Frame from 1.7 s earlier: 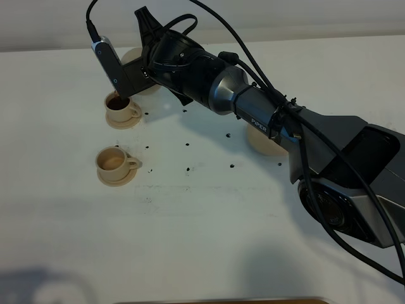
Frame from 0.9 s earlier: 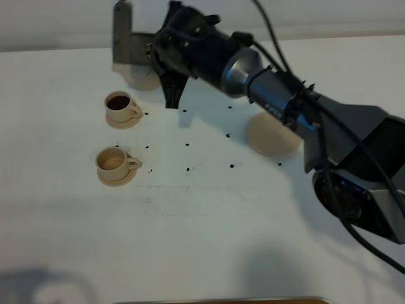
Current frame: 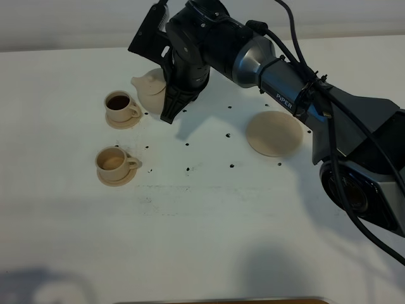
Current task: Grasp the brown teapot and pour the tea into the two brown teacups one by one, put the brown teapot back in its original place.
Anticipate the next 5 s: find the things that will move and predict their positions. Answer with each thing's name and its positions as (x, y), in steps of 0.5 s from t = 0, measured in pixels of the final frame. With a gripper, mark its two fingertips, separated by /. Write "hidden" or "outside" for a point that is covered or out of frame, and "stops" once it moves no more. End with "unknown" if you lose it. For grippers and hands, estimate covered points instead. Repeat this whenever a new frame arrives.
brown teapot: (156, 91) (160, 100) (164, 100) (166, 89) (177, 104) (178, 121) (162, 132) (158, 138) (159, 143) (153, 142) (147, 138)
black robot gripper: (181, 101)/(184, 95) (185, 109)/(188, 103) (188, 109)/(191, 103) (193, 99)/(196, 92) (204, 114)/(207, 107) (206, 130)/(210, 124) (190, 141)/(193, 134) (188, 146)/(190, 140) (188, 146)/(190, 140) (182, 143)/(183, 137) (176, 139)/(177, 133)

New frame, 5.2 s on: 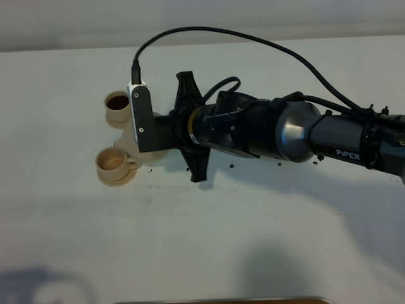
brown teapot: (146, 137) (145, 134) (143, 135) (143, 137) (142, 136) (140, 134) (136, 130) (133, 129) stops
black robot gripper: (175, 138)/(175, 132) (173, 136)/(173, 129) (170, 135)/(170, 129) (170, 136)/(169, 129) (168, 133)/(166, 127) (166, 129)/(164, 123) (162, 125)/(159, 119) (157, 122)/(154, 116) (157, 119)/(153, 114) stops

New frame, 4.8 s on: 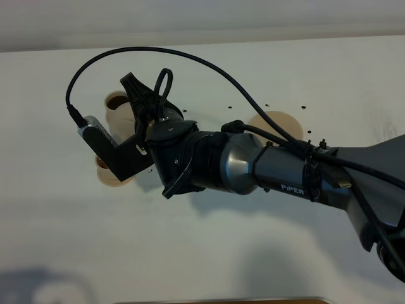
brown teapot: (133, 127) (134, 128) (134, 129) (133, 129) (130, 128) (128, 128) (124, 127) stops
black robot gripper: (155, 118)/(151, 113) (155, 118)/(151, 113) (155, 118)/(151, 113) (154, 118)/(149, 113) (151, 117)/(146, 112) (148, 116)/(144, 111) (145, 114)/(140, 109) (144, 113)/(138, 109) (143, 111)/(138, 107) stops

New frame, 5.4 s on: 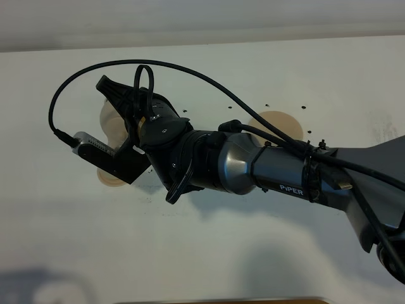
brown teapot: (127, 124) (126, 124) (127, 129) (141, 127) (149, 136) (137, 178) (140, 193) (142, 197) (170, 148) (210, 122) (249, 118)
black robot gripper: (144, 109)/(139, 105) (144, 110)/(139, 105) (152, 122)/(149, 117) (167, 131)/(168, 126) (176, 149)/(180, 143) (164, 194)/(168, 188) (164, 208)/(168, 202) (166, 212)/(170, 207) (193, 167)/(198, 161) (230, 141)/(235, 137) (264, 138)/(270, 135)

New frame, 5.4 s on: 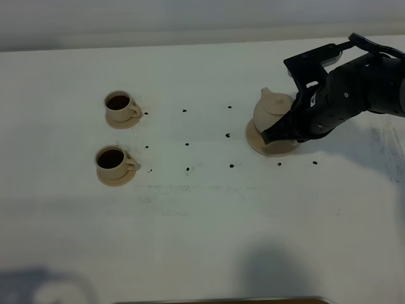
brown teapot: (277, 115) (276, 118) (276, 122) (276, 125) stops
black robot gripper: (289, 136)/(295, 133) (288, 138)/(294, 135) (288, 142)/(294, 139) (286, 146)/(297, 143) (285, 142)/(299, 138) (313, 126)/(328, 122) outside outside outside outside outside

